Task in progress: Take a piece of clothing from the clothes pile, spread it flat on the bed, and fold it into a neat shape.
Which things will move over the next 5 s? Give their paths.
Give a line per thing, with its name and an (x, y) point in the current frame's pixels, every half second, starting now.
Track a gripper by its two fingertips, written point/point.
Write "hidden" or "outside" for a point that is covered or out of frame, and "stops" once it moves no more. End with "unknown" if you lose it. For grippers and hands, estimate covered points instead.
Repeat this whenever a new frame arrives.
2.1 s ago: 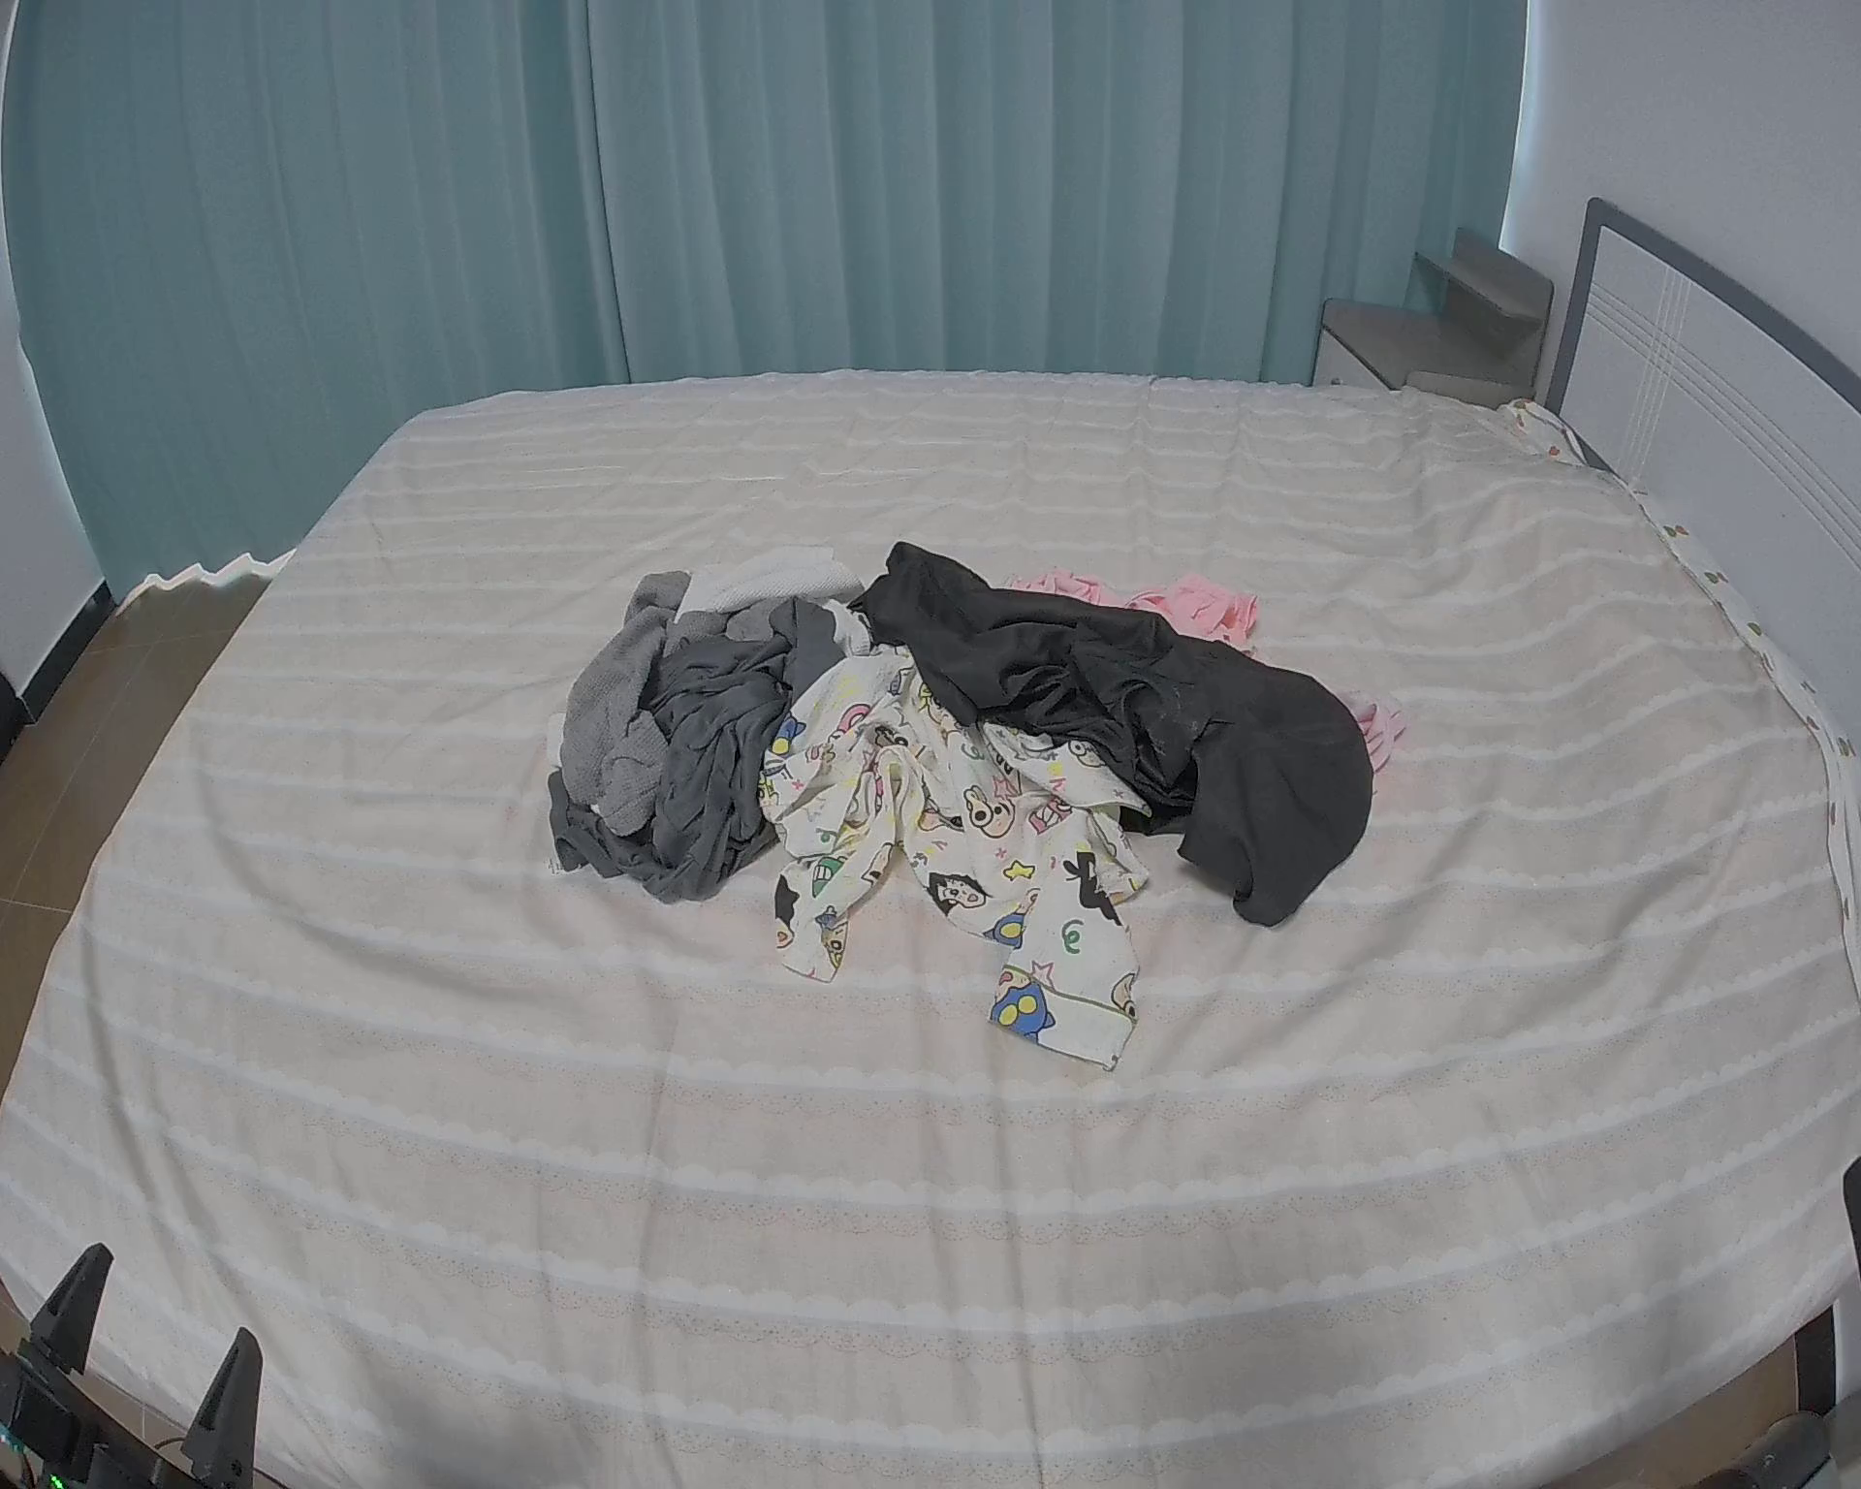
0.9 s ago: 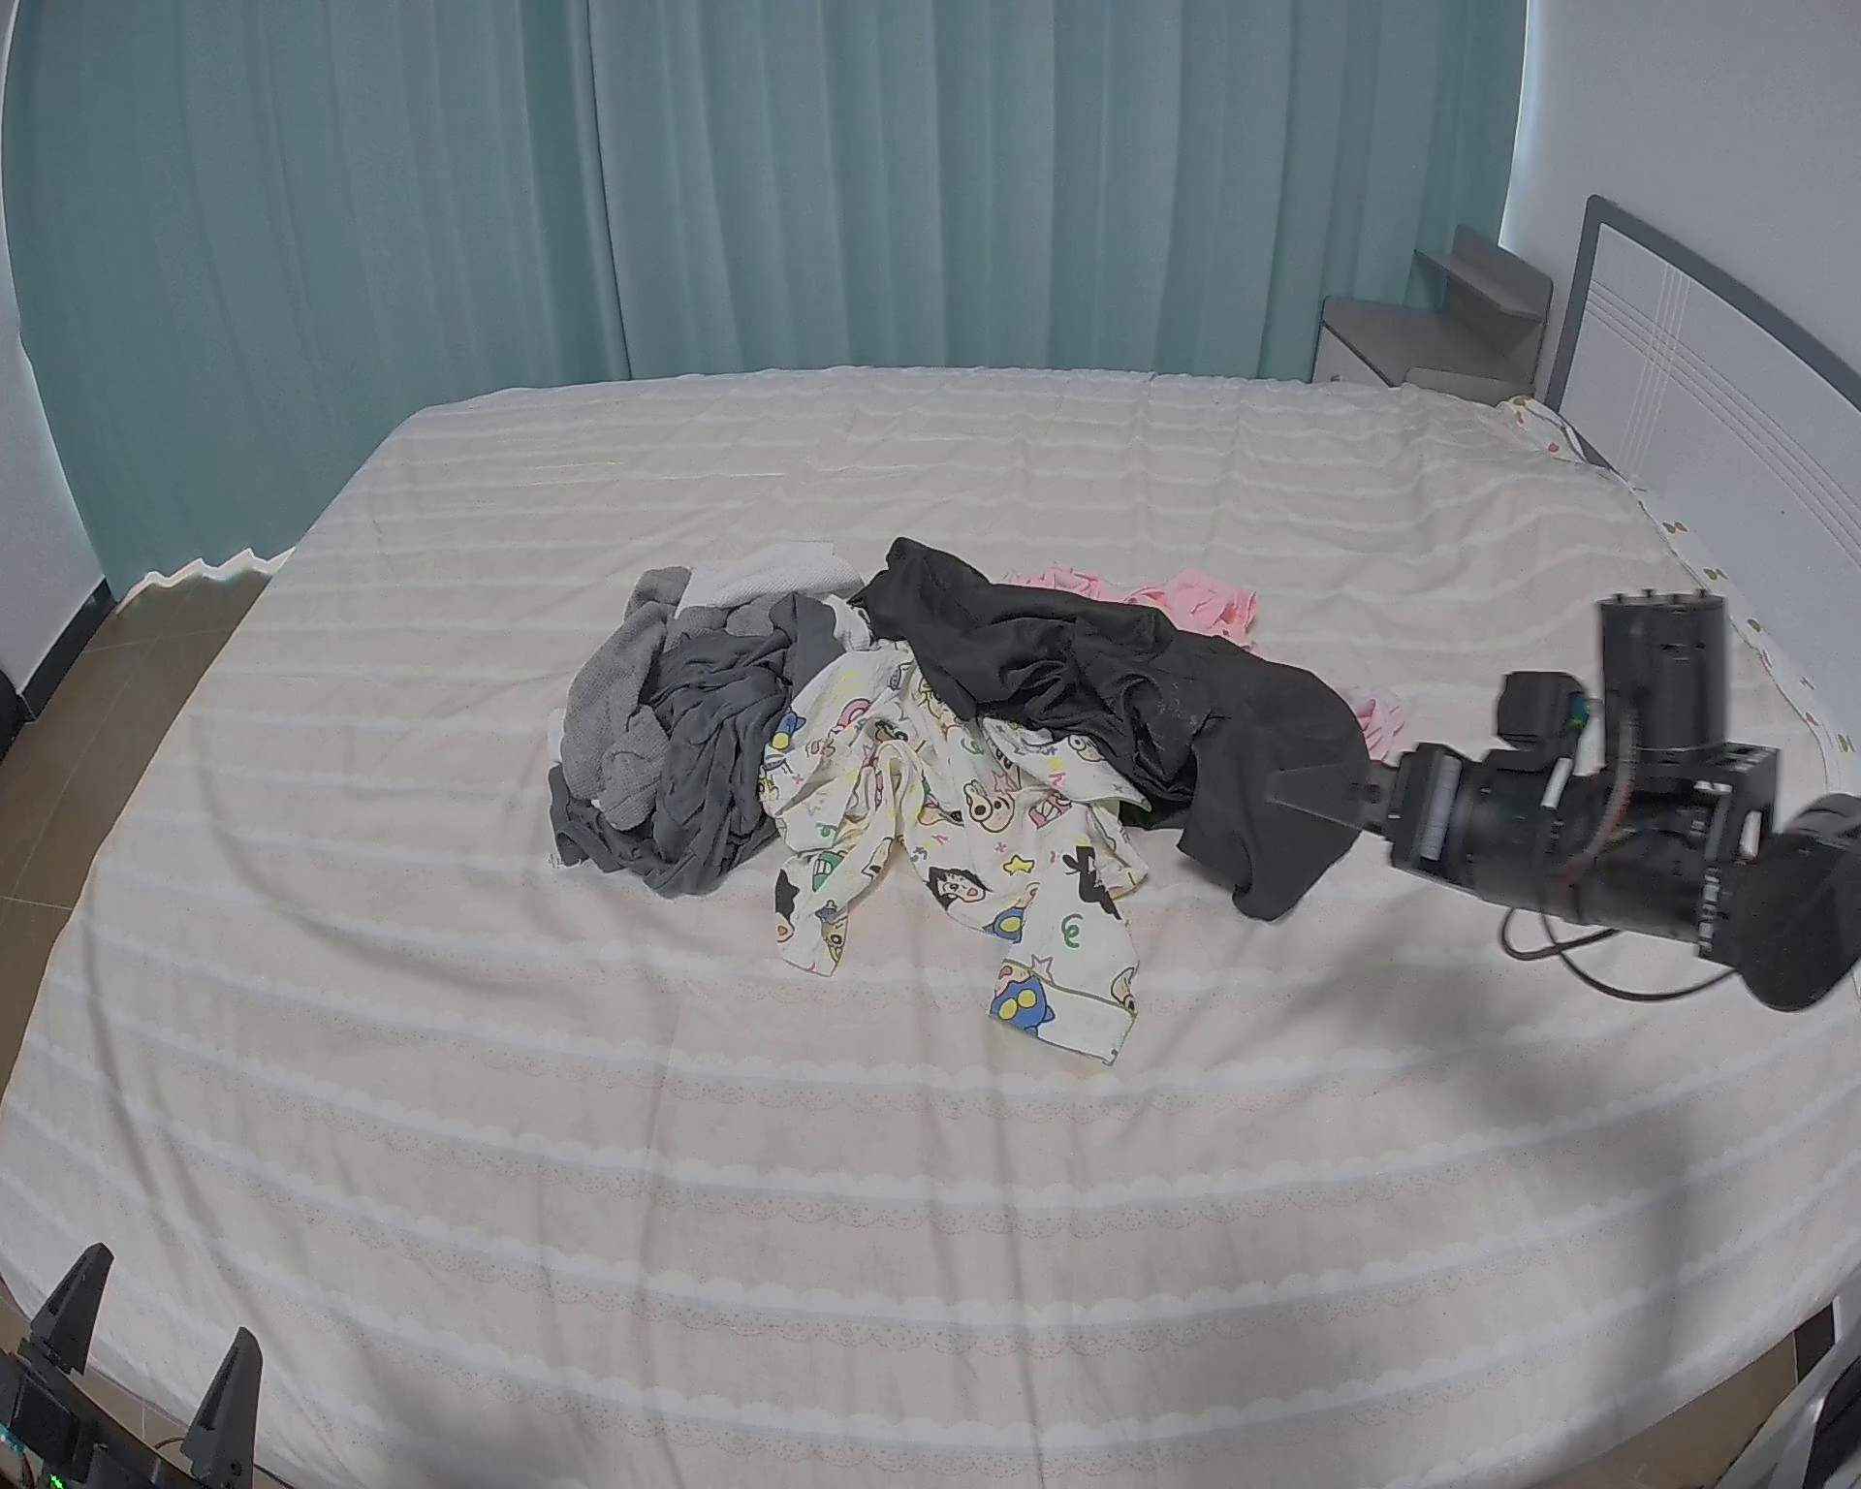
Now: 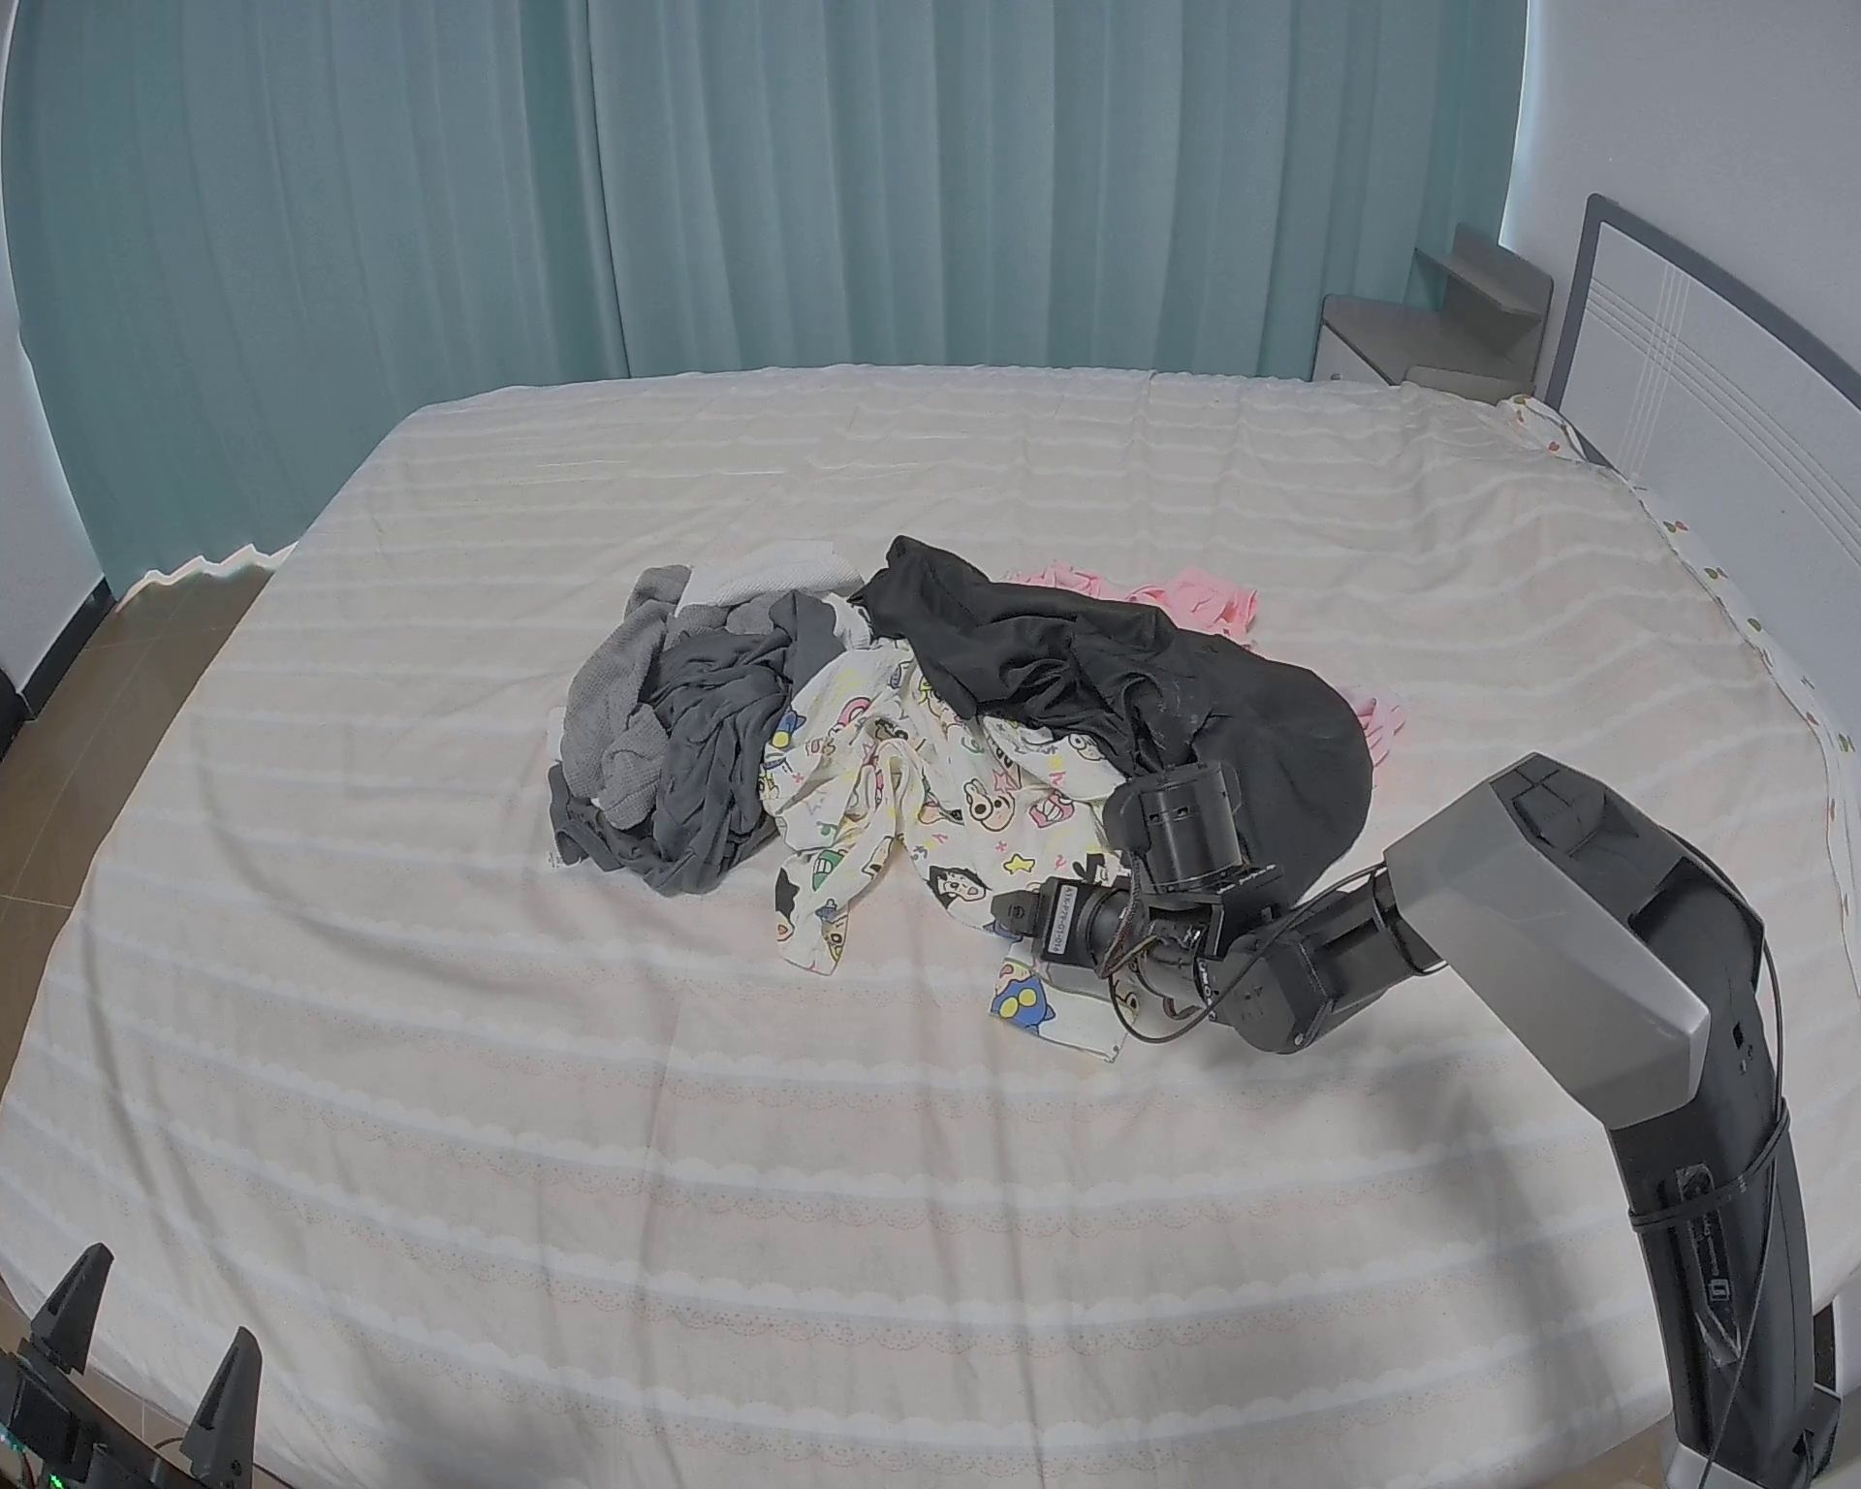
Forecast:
white cartoon-print pajama shirt: (954, 823) (954, 823) (951, 830) (973, 841) (1001, 853) (1030, 864) (1081, 881) (1077, 838) (1050, 799) (1020, 774) (1011, 763)
robot's left gripper: (107, 1251)/(242, 1330) (107, 1251)/(242, 1330) (107, 1251)/(242, 1330) (107, 1251)/(242, 1330) (71, 1219)/(200, 1299) (69, 1010)/(184, 1154) (489, 1018)/(608, 1167) (790, 1094)/(947, 1213) (826, 1062)/(1015, 1144) (935, 1084)/(1136, 1120) (801, 1083)/(993, 1101)
robot's right gripper: (1005, 903)/(1123, 926) (1021, 911)/(1139, 932) (1047, 948)/(1055, 950) (1071, 970)/(1078, 972) (1158, 926)/(1164, 929) (1174, 775)/(1179, 778) (1188, 526)/(1192, 533) (1118, 394)/(1123, 404) (1036, 324)/(1044, 334) (976, 302)/(985, 312) (975, 283)/(985, 294)

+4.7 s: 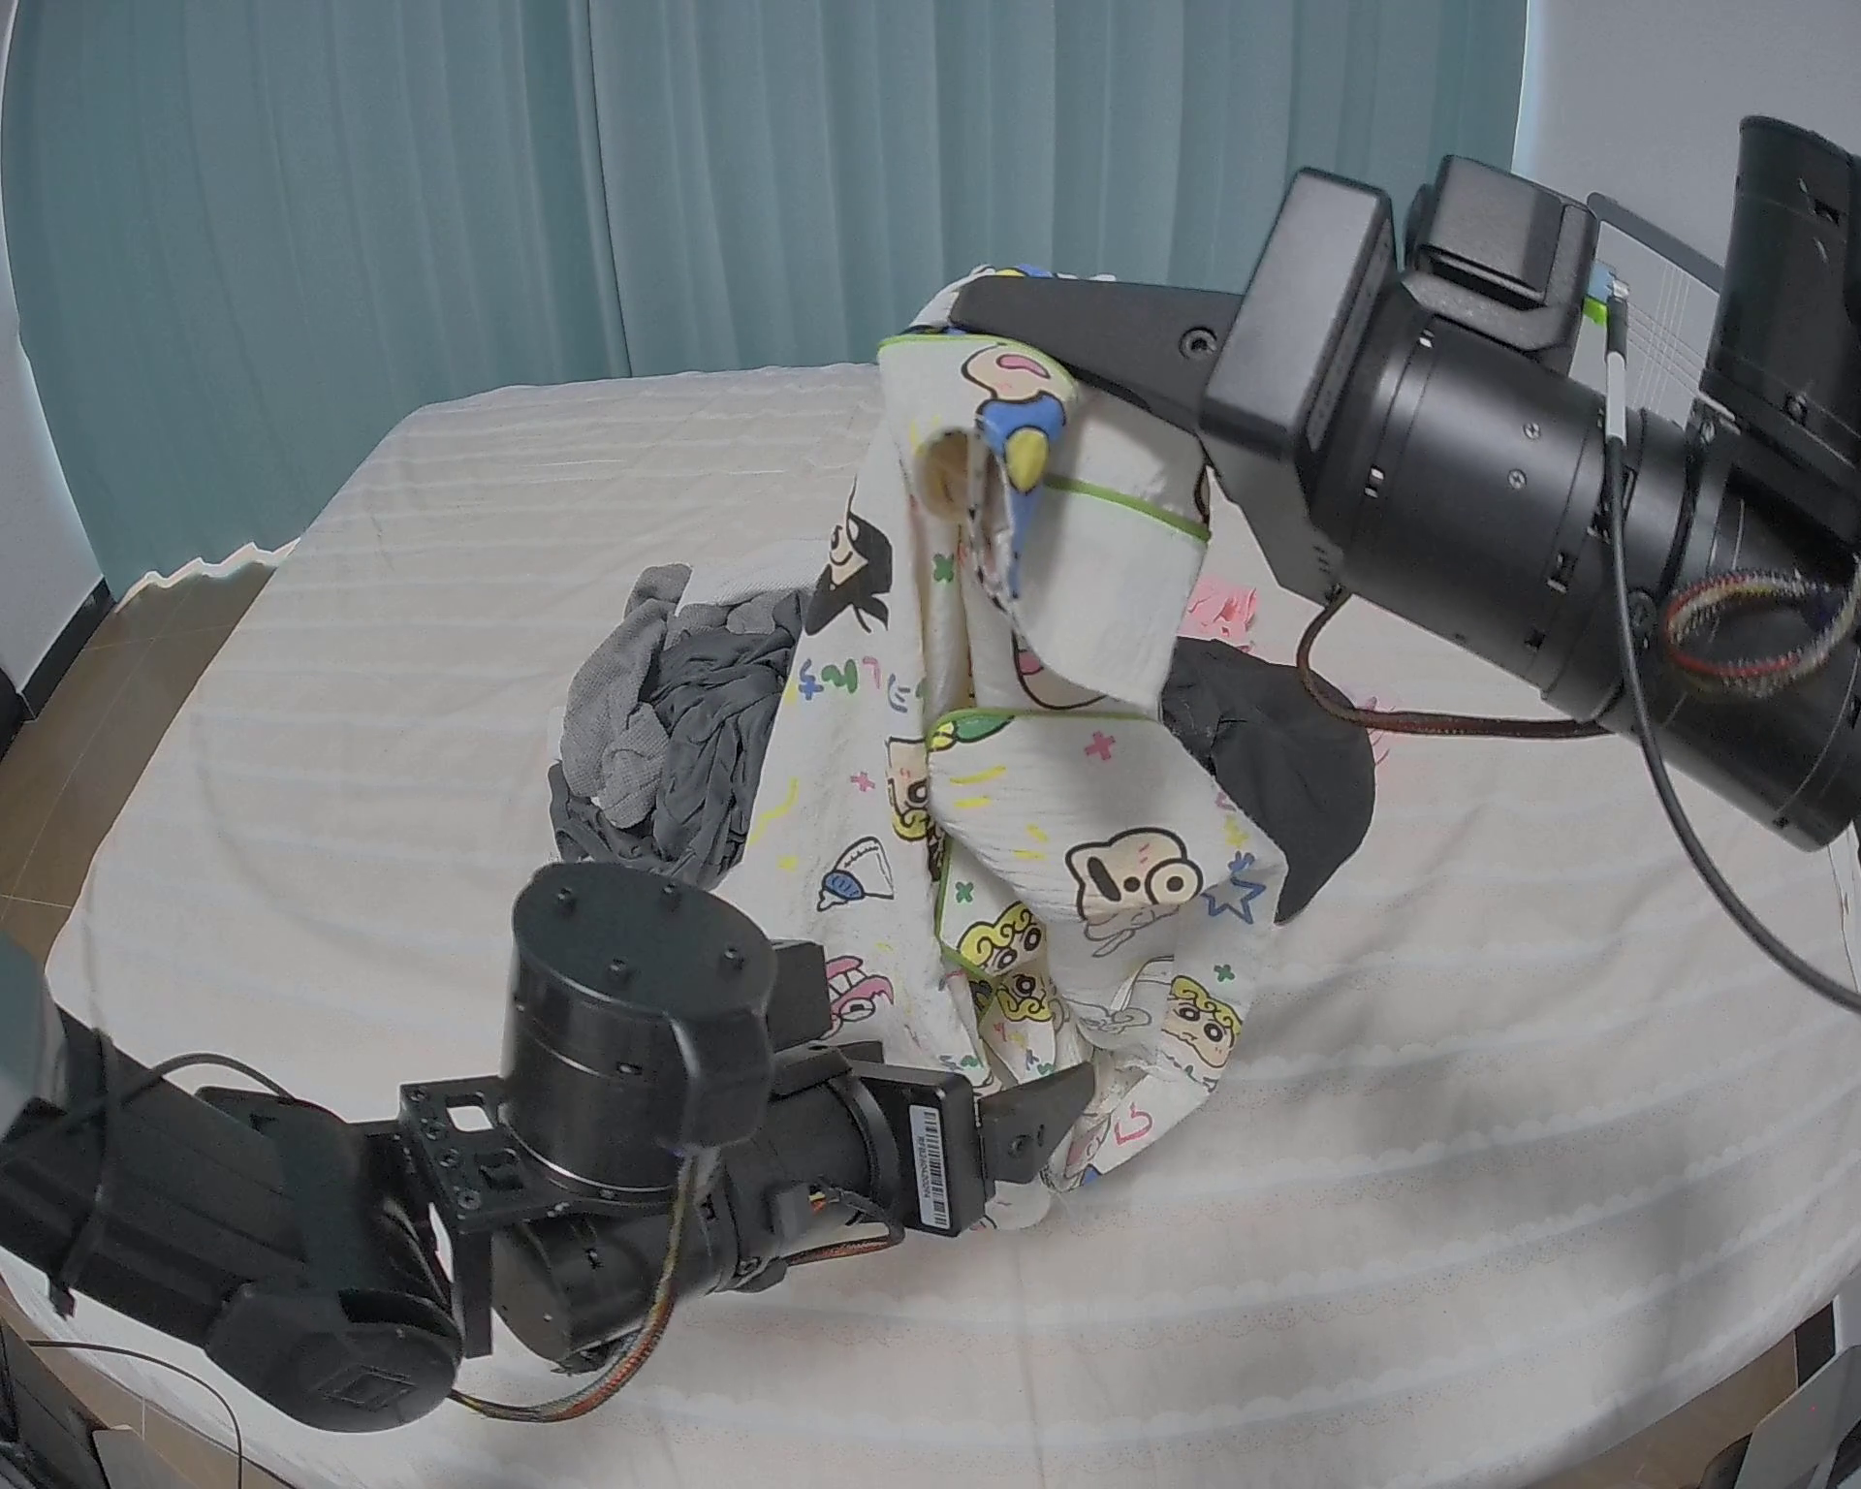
white cartoon-print pajama shirt: (1006, 765) (1015, 762) (1018, 771) (1025, 785) (1033, 791) (1041, 794) (1027, 797) (1026, 797) (1042, 808) (1072, 835) (1107, 817)
robot's left gripper: (882, 1055)/(1083, 1075) (772, 1090)/(962, 1109) (768, 1107)/(954, 1128) (716, 1150)/(900, 1182) (681, 1127)/(867, 1164) (777, 1121)/(959, 1157) (720, 1100)/(900, 1126) (688, 1072)/(863, 1096) (753, 1061)/(899, 1078) (773, 1115)/(781, 1116) (630, 988)/(639, 988)
robot's right gripper: (961, 297)/(971, 307) (985, 294)/(994, 305) (999, 301)/(1008, 313) (1031, 330)/(1040, 340) (1040, 341)/(1049, 351) (1031, 343)/(1039, 353) (1022, 348)/(1030, 358) (1029, 350)/(1038, 359) (1028, 351)/(1037, 361) (1110, 393)/(1118, 401) (1366, 416)/(1369, 425)

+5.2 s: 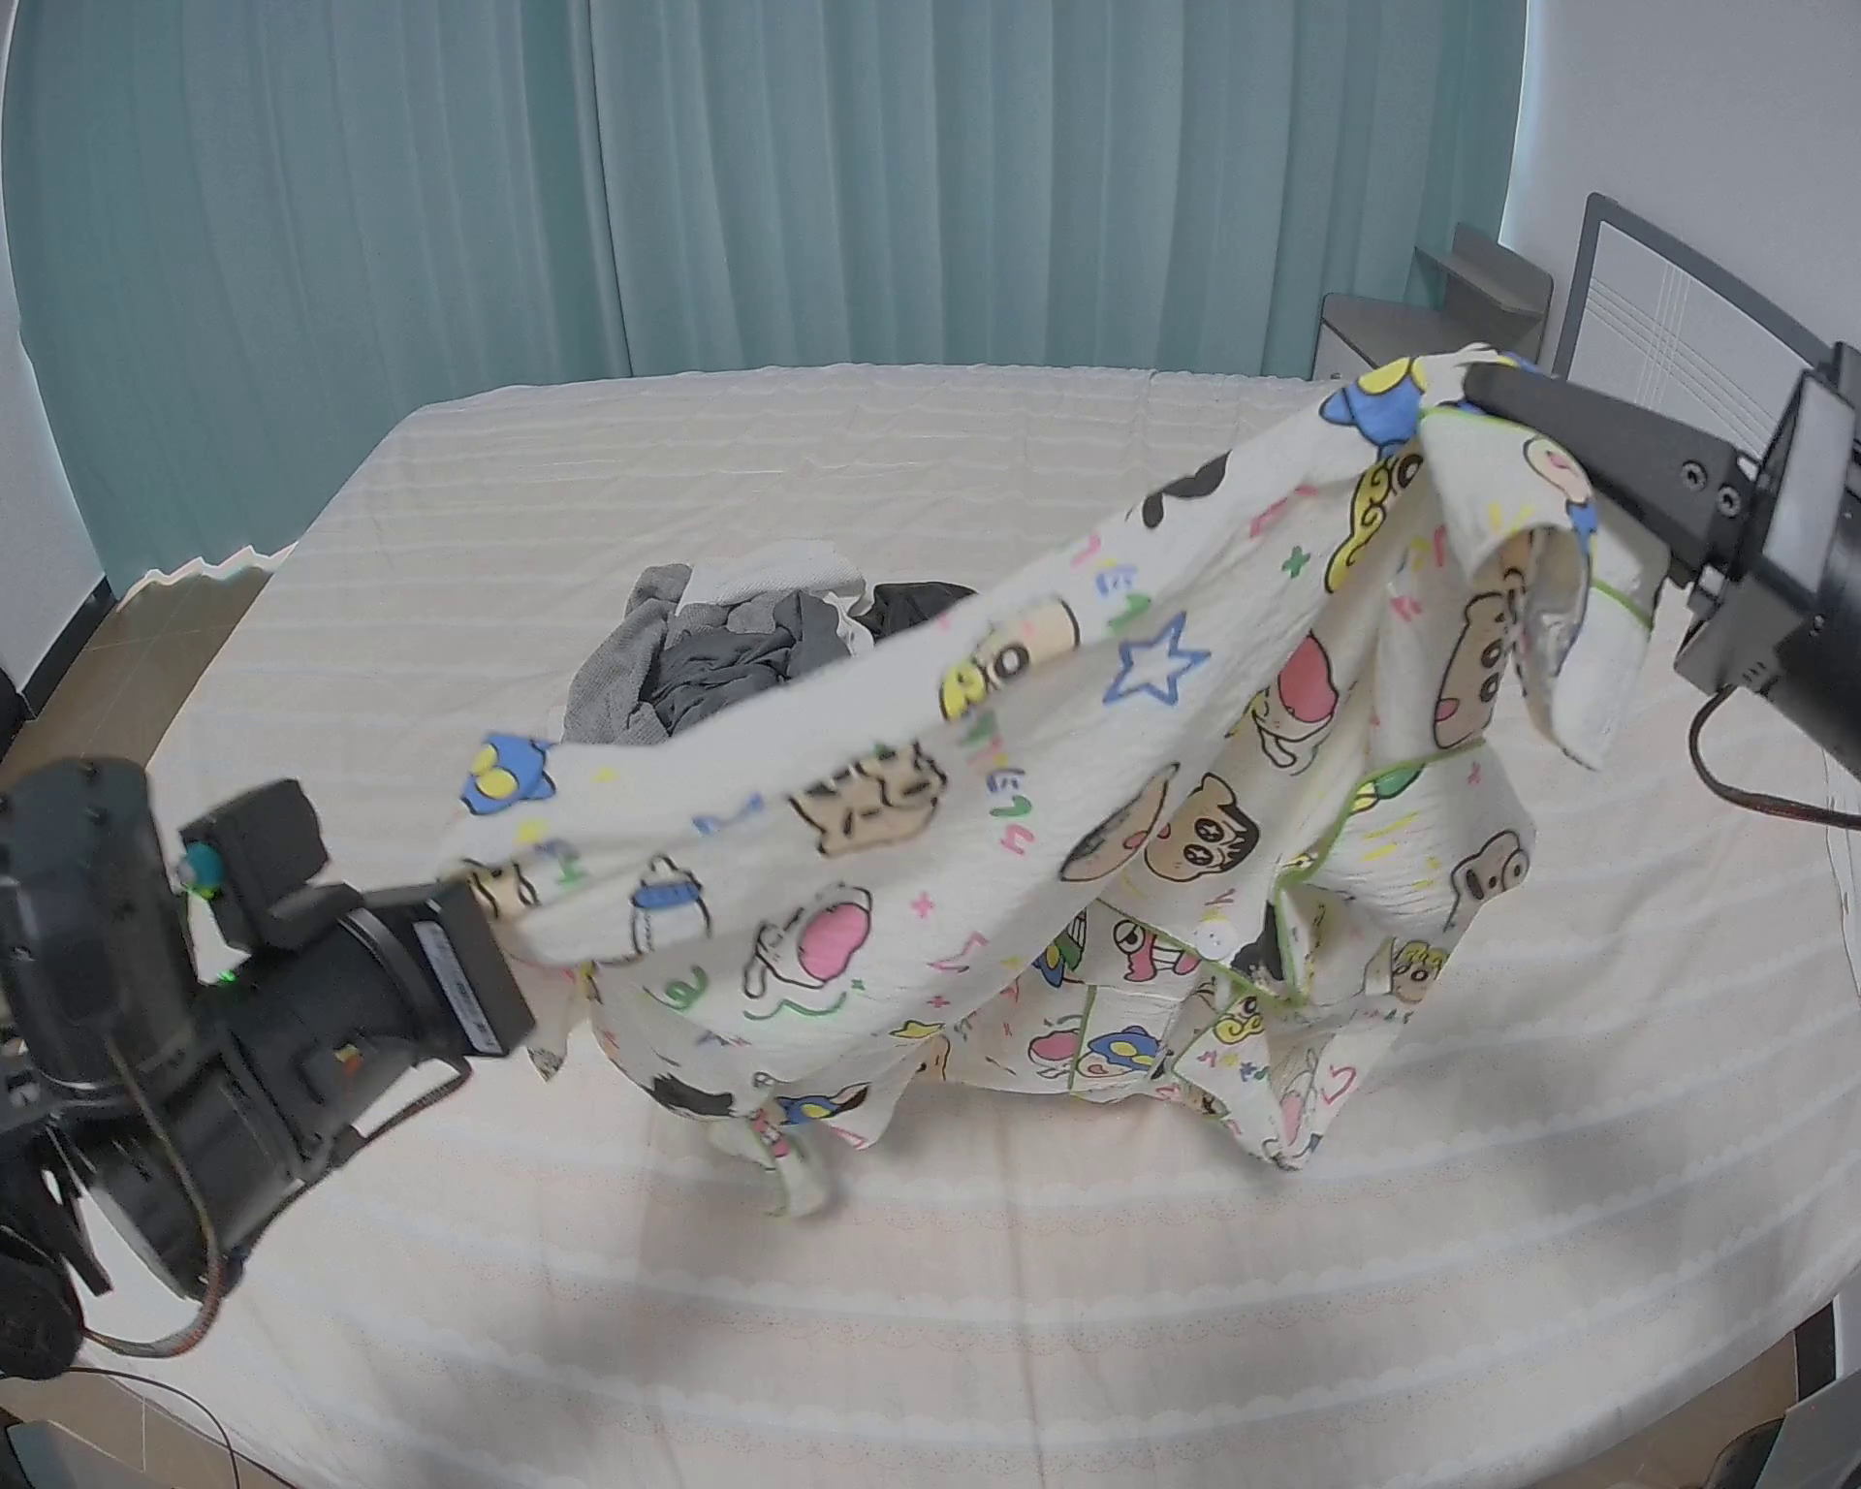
white cartoon-print pajama shirt: (1122, 797) (1018, 718) (1019, 742) (1008, 745) (983, 733) (960, 736) (919, 730) (913, 721) (936, 765) (960, 808) (976, 845)
black garment: (1140, 718) hidden hidden hidden hidden hidden (1314, 669) (1390, 657) hidden hidden hidden
robot's left gripper: (523, 861)/(531, 860) (349, 650)/(356, 647) (349, 696)/(356, 694) (336, 715)/(344, 713) (295, 693)/(302, 690) (269, 680)/(276, 676) (236, 670)/(243, 666) (228, 676)/(234, 673) (227, 701)/(233, 698) (215, 717)/(221, 714) (218, 750)/(224, 747)
robot's right gripper: (1479, 373)/(1480, 382) (1630, 306)/(1628, 316) (1647, 339)/(1644, 348) (1639, 348)/(1638, 357) (1628, 355)/(1625, 364) (1612, 362)/(1610, 371) (1558, 365)/(1557, 373) (1552, 341)/(1551, 351) (1568, 417)/(1566, 425) (1696, 504)/(1688, 509) (1702, 477)/(1694, 483)

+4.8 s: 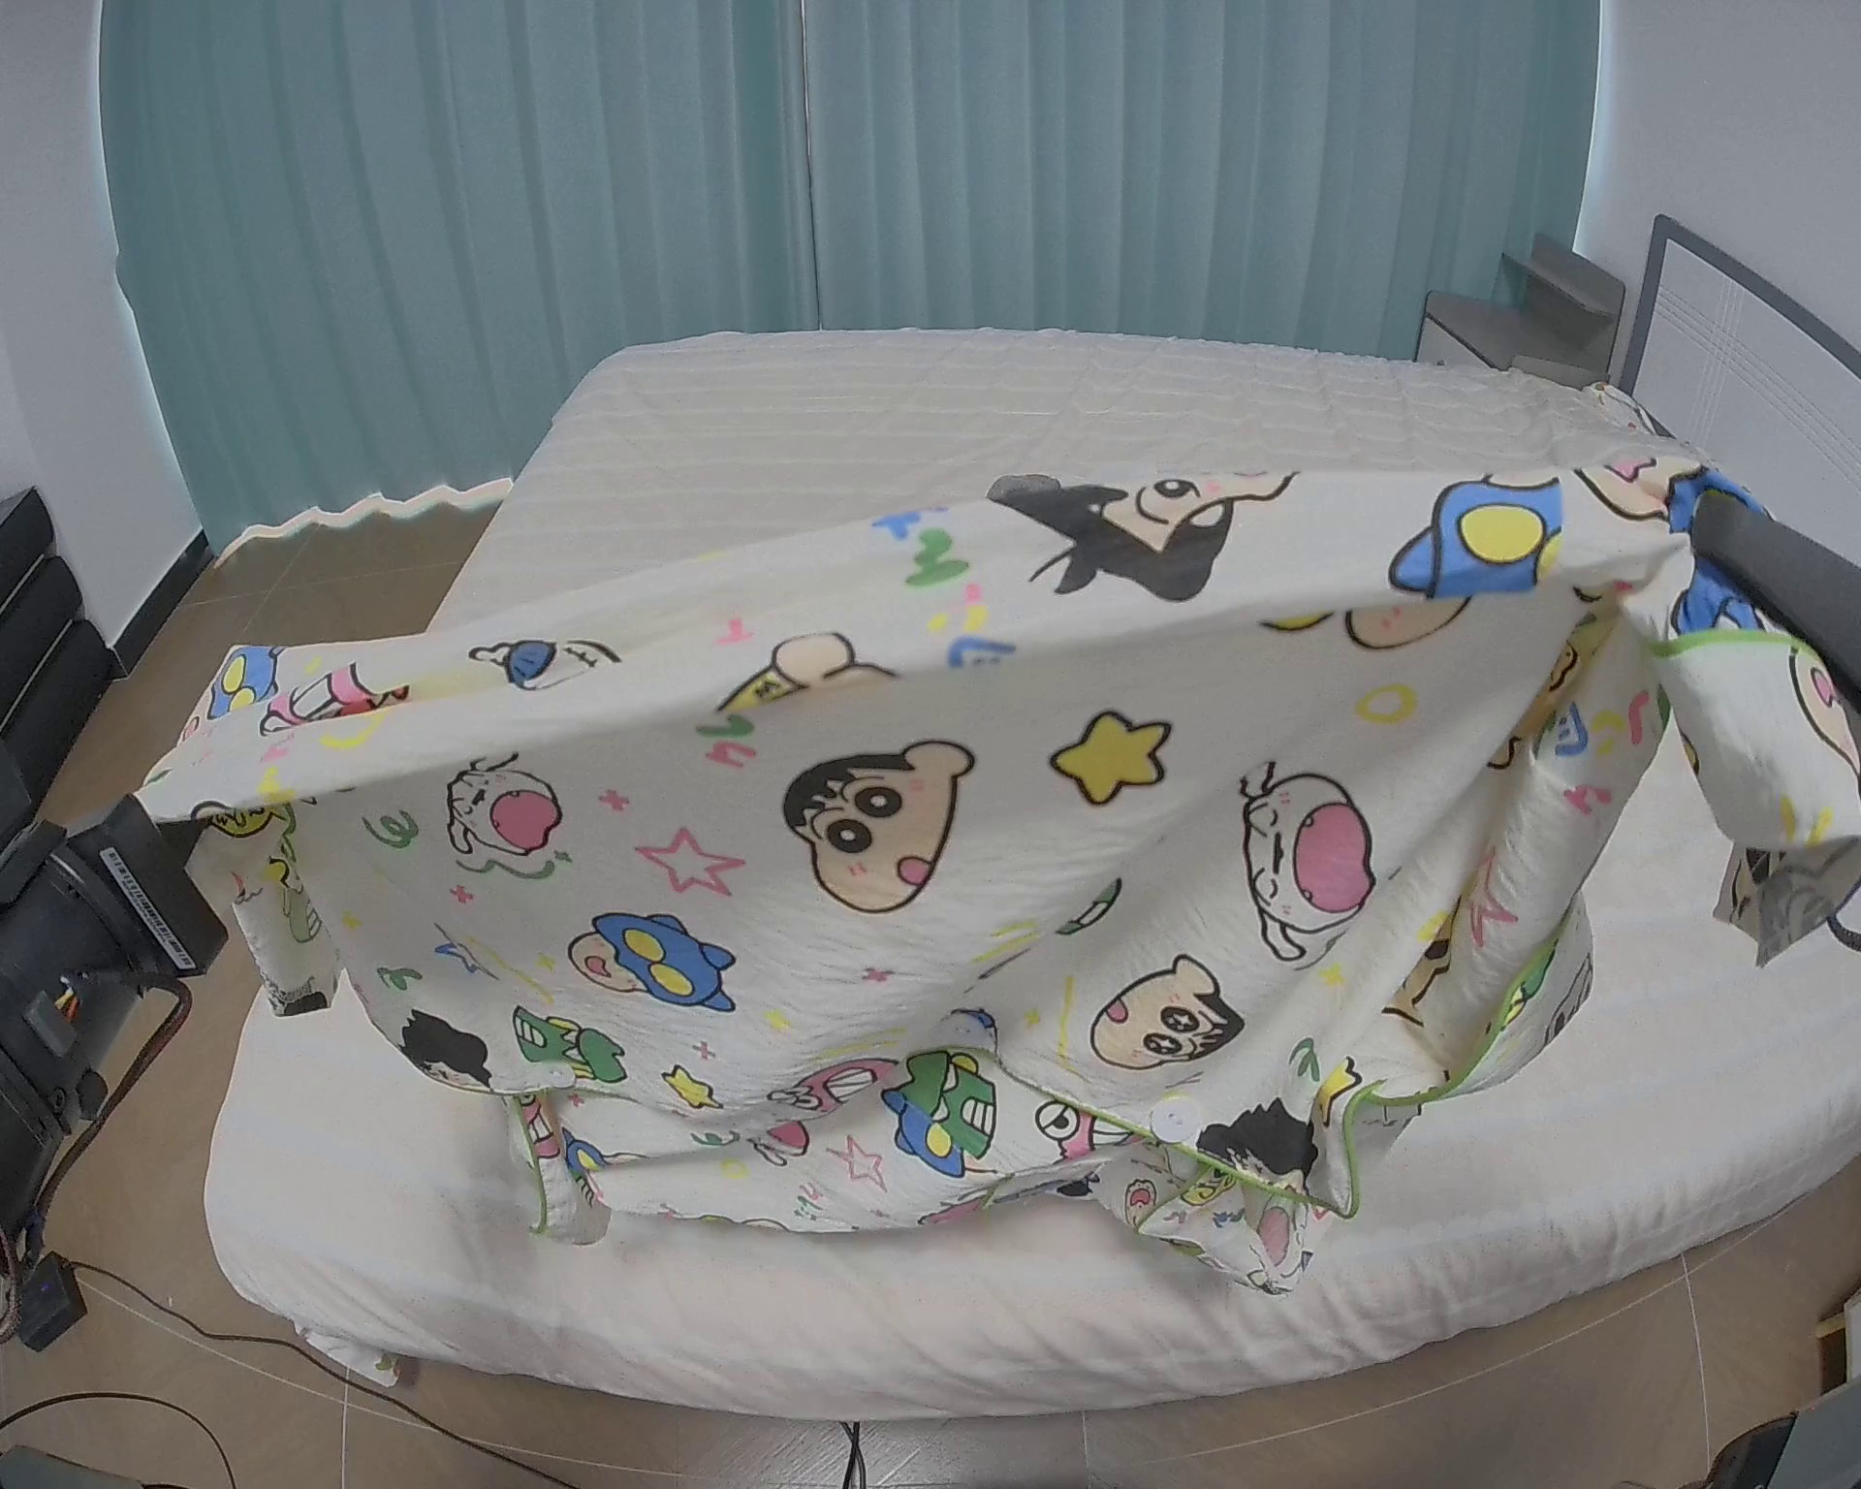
white cartoon-print pajama shirt: (974, 835) (978, 860) (982, 882) (985, 902) (989, 922) (956, 941) (924, 959) (899, 975) (903, 976) (904, 984) (917, 984)
black garment: hidden (1402, 590) (1395, 580) (1384, 564) (1372, 547) (1387, 565) (1402, 584) (1413, 599) stops
robot's left gripper: (216, 747)/(222, 744) (241, 785)/(247, 783) (203, 759)/(209, 757) (184, 774)/(190, 771) (270, 824)/(277, 822) (387, 786)/(394, 784) (500, 747)/(507, 744) (557, 739)/(567, 735) (490, 732)/(603, 680) (432, 710)/(538, 652) (418, 775)/(527, 716)
robot's right gripper: (1709, 502)/(1701, 508) (1635, 564)/(1629, 568) (1800, 495)/(1790, 500) (1820, 467)/(1811, 472) (1616, 497)/(1613, 502) (1397, 562)/(1399, 565) (1256, 638)/(1260, 640) (1188, 637)/(1197, 642) (1164, 557)/(1255, 622) (1173, 609)/(1236, 701) (1242, 553)/(1286, 661)

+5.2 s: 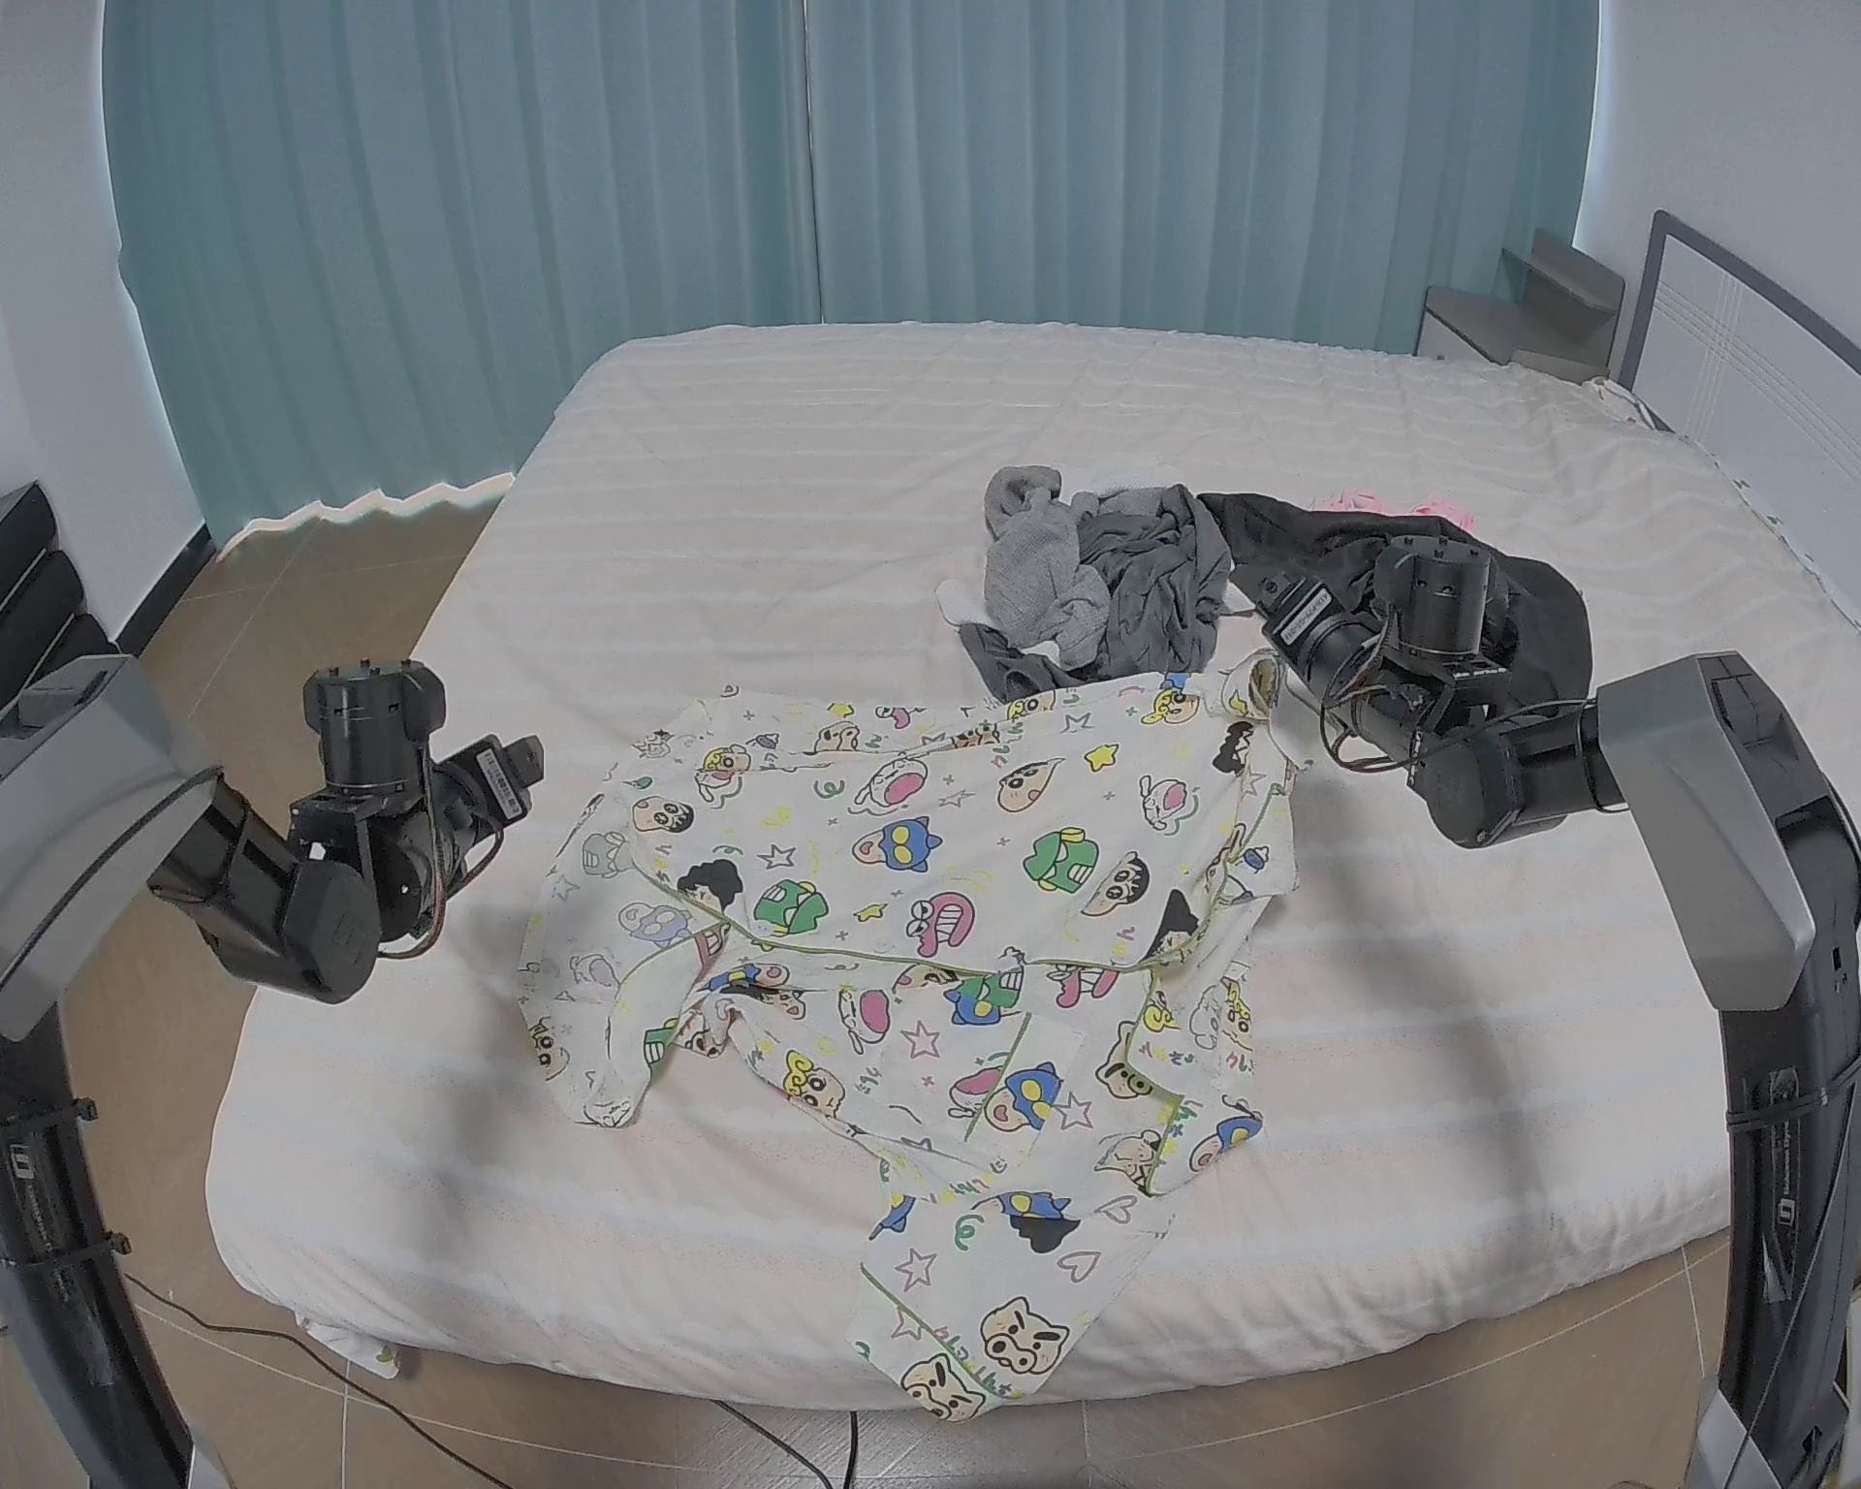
white cartoon-print pajama shirt: (925, 980) (923, 988) (923, 992) (926, 992) (928, 992) (928, 992) (928, 992) (929, 992) (947, 992) (1003, 992) (1012, 995)
robot's left gripper: (415, 809)/(525, 750) (518, 941)/(626, 878) (570, 1009)/(685, 957) (546, 1001)/(661, 953) (443, 992)/(548, 891) (426, 1008)/(514, 883) (422, 1019)/(510, 894) (423, 1007)/(509, 880) (424, 1012)/(510, 887) (456, 1064)/(550, 950) (541, 1099)/(639, 996)
robot's right gripper: (1241, 582)/(1310, 666) (1212, 650)/(1278, 735) (1251, 676)/(1309, 768) (1315, 769)/(1373, 855) (1218, 942)/(1281, 1003) (1193, 966)/(1260, 1020) (1201, 981)/(1270, 1031) (1208, 996)/(1225, 1005) (1255, 992)/(1259, 995) (1368, 989)/(1371, 990) (1372, 945)/(1439, 999)

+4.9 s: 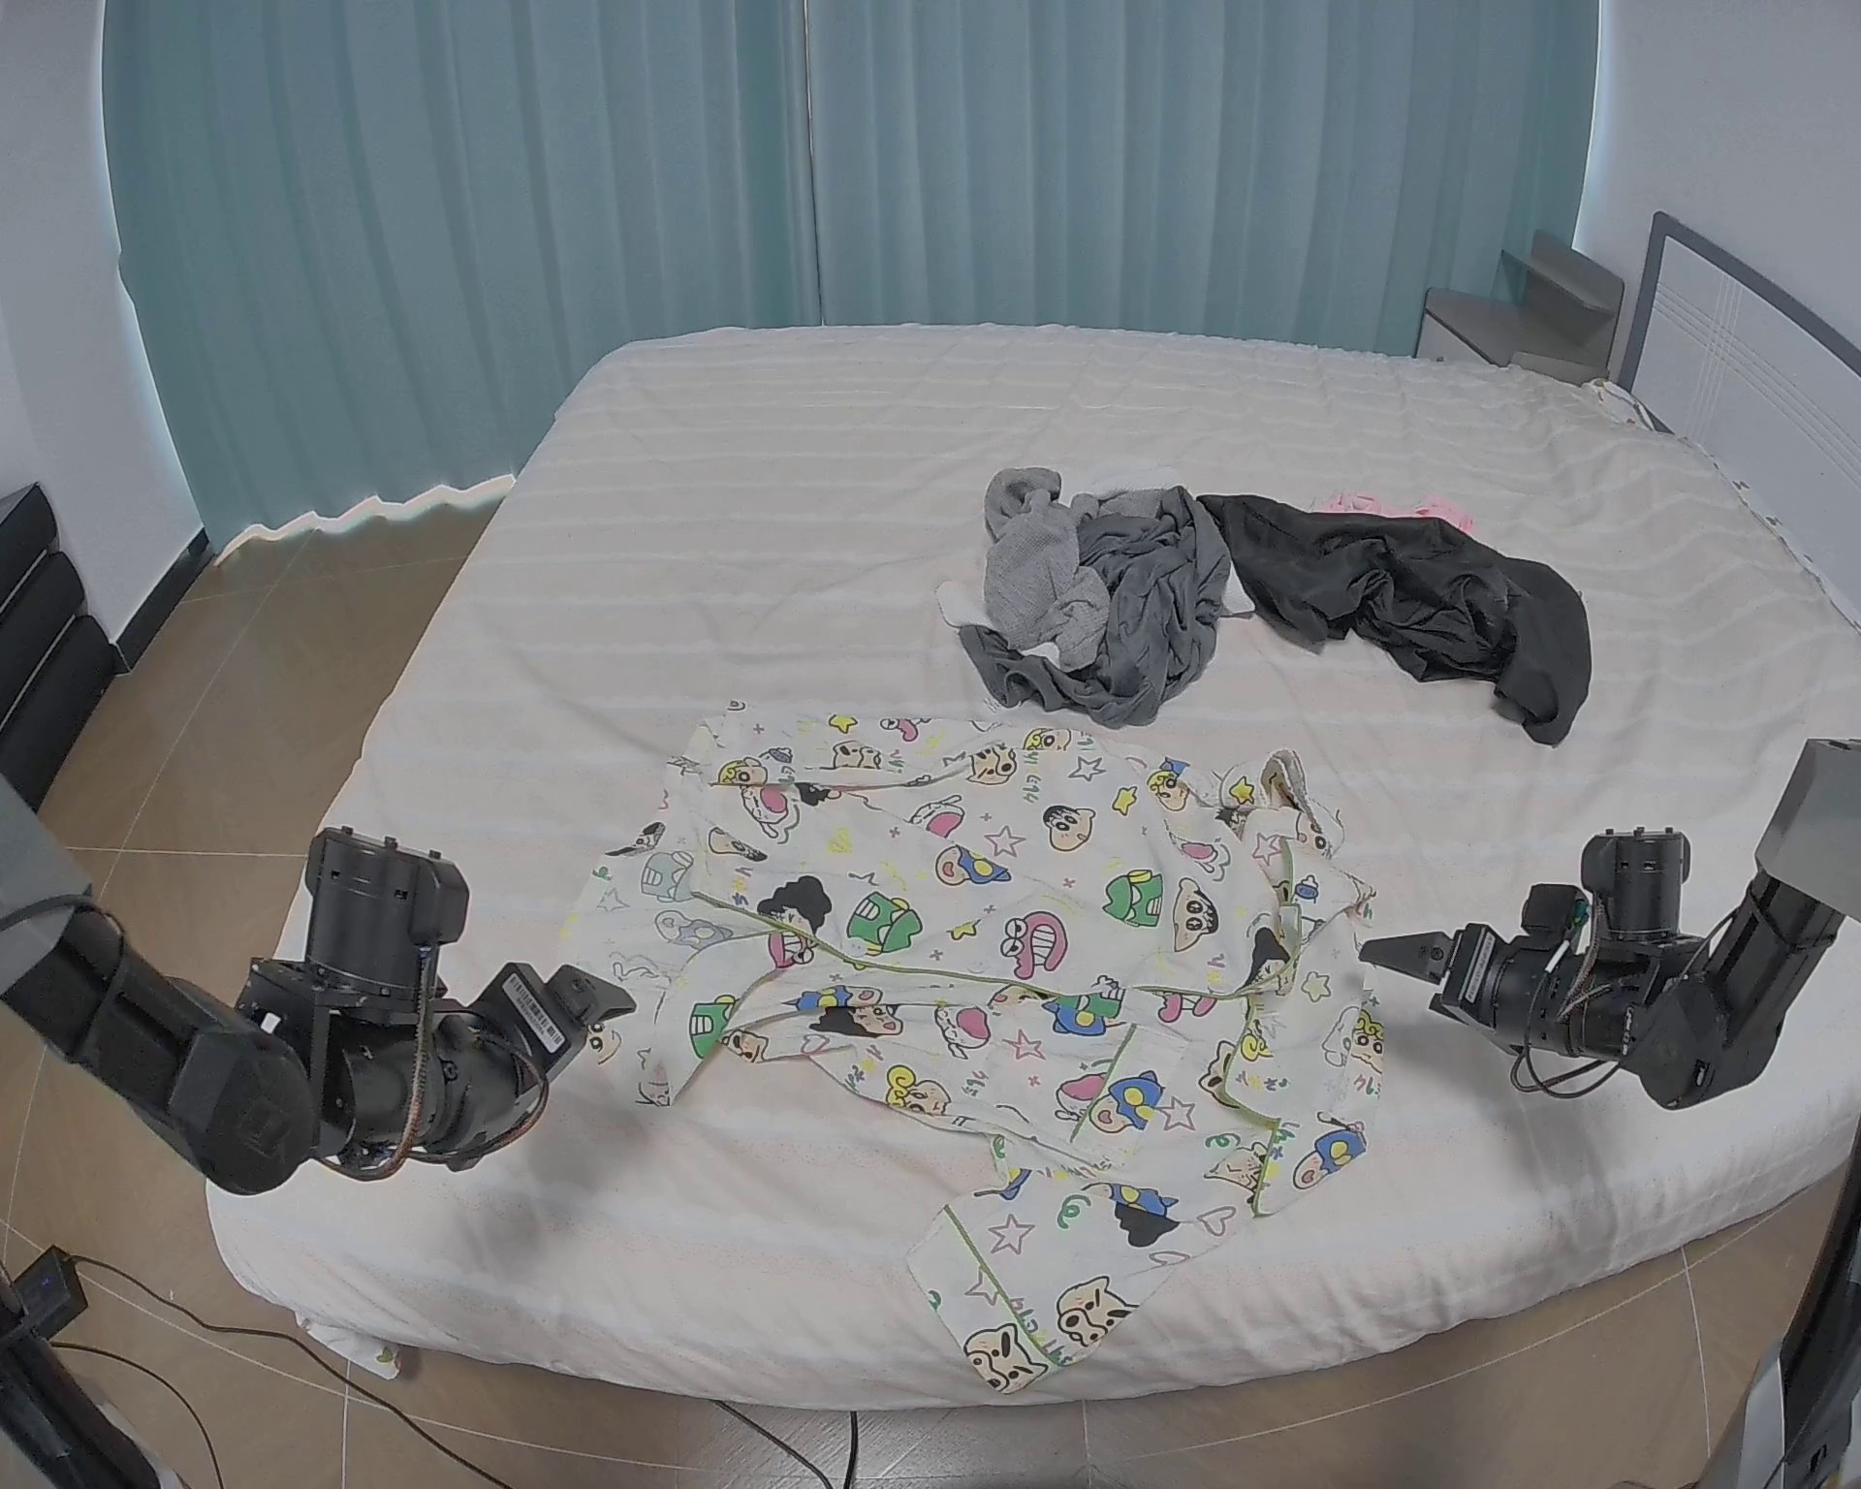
robot's left gripper: (524, 1109)/(623, 1006) (594, 1012)/(706, 938) (626, 995)/(741, 950) (674, 969)/(680, 967) (594, 839)/(599, 836) (584, 766)/(590, 764) (516, 748)/(625, 710) (508, 957)/(619, 912) (517, 1049)/(616, 961) (561, 1049)/(647, 955) (566, 998)/(569, 994)
robot's right gripper: (1365, 953)/(1433, 1002) (1390, 924)/(1444, 977) (1386, 949)/(1440, 995) (1382, 954)/(1436, 1000) (1368, 968)/(1423, 1012) (1362, 977)/(1418, 1020) (1357, 985)/(1413, 1027) (1356, 992)/(1413, 1033) (1348, 998)/(1407, 1038) (1345, 1002)/(1405, 1042) (1335, 1020)/(1396, 1057)

